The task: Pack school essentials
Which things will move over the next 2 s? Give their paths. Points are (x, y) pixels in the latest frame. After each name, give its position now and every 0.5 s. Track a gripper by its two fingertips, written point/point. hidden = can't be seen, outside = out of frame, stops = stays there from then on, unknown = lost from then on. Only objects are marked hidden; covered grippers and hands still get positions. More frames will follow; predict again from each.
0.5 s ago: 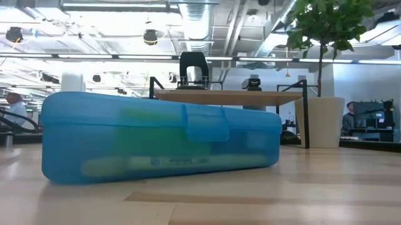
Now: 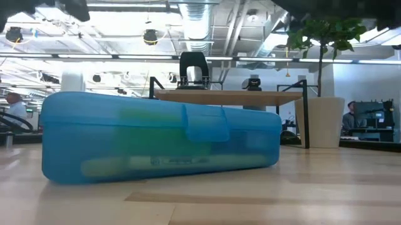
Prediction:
robot's left gripper: outside (85, 7)/(85, 7) (82, 43)/(82, 43) (84, 70)/(84, 70) (83, 71)/(83, 71)
robot's right gripper: outside (284, 9)/(284, 9) (297, 47)/(297, 47) (294, 67)/(294, 67) (297, 82)/(296, 83)

